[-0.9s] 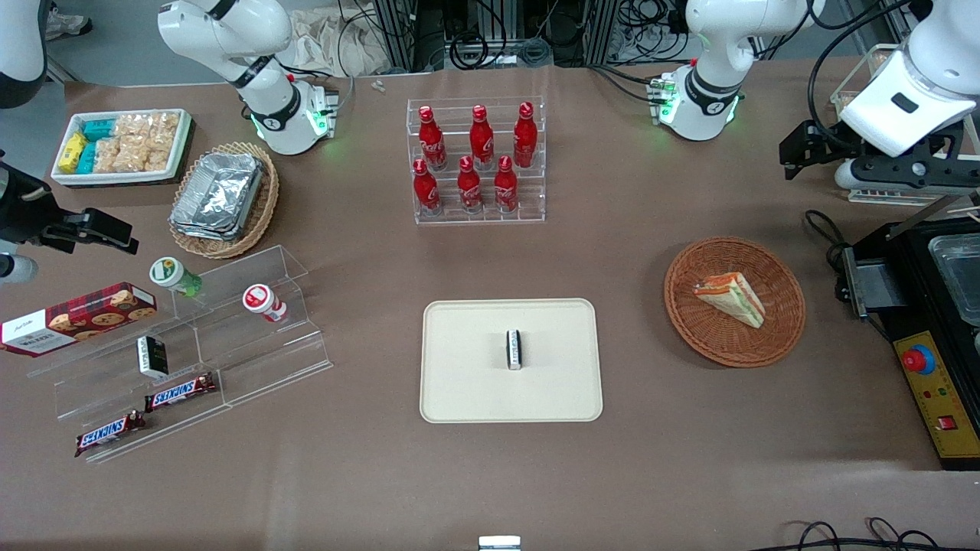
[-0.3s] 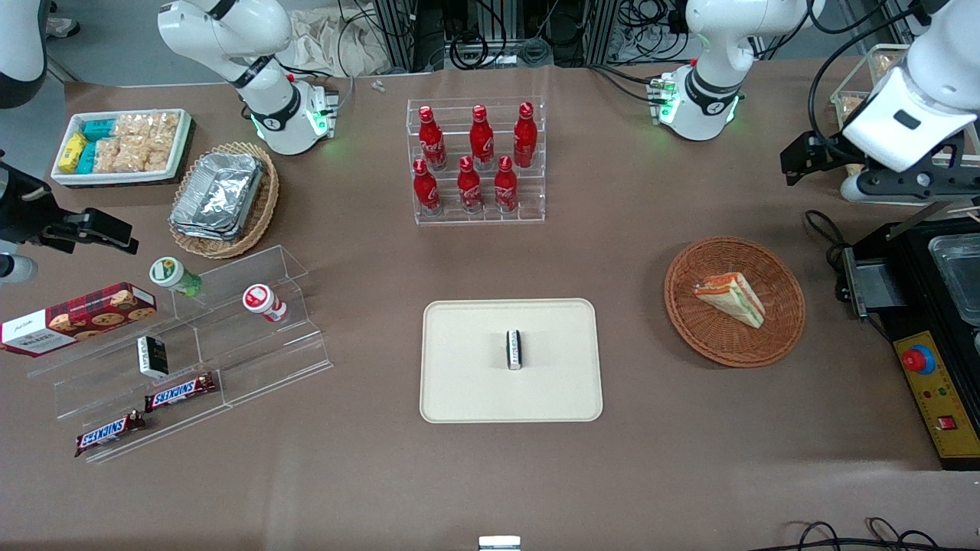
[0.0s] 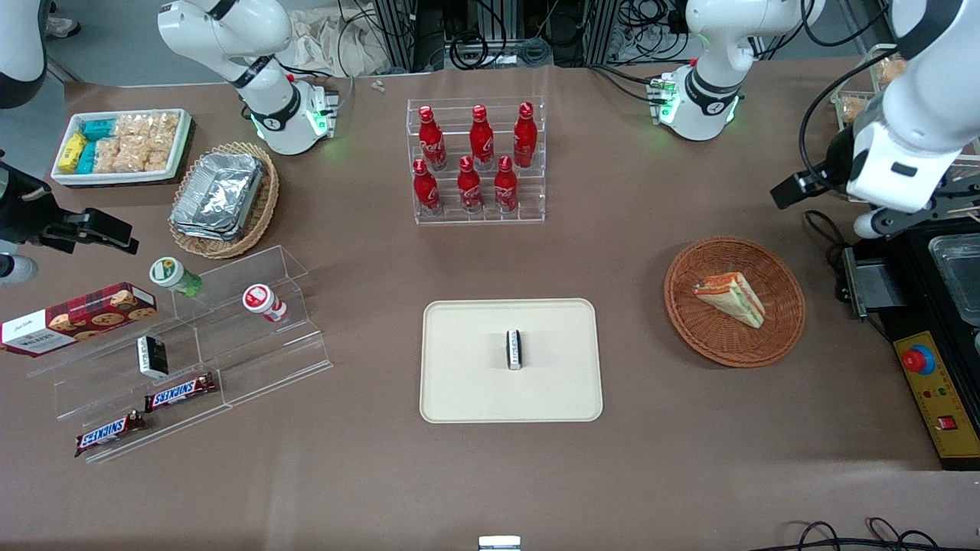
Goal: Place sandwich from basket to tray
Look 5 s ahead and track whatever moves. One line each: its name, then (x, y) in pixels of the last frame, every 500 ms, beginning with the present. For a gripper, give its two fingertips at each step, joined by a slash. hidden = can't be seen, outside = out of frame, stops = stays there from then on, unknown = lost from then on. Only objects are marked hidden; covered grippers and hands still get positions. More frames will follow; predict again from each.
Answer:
triangular wrapped sandwich: (732, 297) (732, 297) (732, 297) (732, 297) (732, 297) (732, 297) (732, 297) (735, 299) (724, 297) (705, 293) (665, 303)
gripper: (782, 205)/(838, 181) (770, 260)/(805, 227) (736, 290)/(761, 258) (727, 296)/(750, 264) (727, 297)/(750, 265) (724, 301)/(746, 269) (720, 306)/(742, 275) (723, 305)/(734, 288) (732, 277)/(739, 271) (713, 274)/(723, 270) (646, 281)/(656, 280)

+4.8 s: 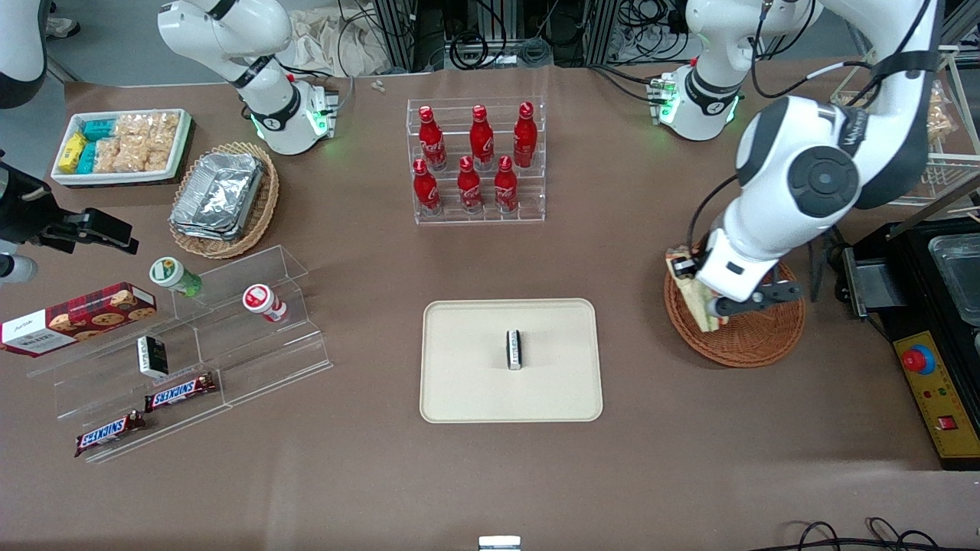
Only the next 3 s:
triangular wrapped sandwich: (695, 291) (634, 315) (587, 335) (578, 343) stops
gripper: (688, 276)/(698, 274) (606, 292)/(616, 291) (573, 318)/(582, 318) (570, 329)/(580, 330) (562, 331)/(594, 335) (584, 292)/(633, 293) (701, 239)/(761, 236)

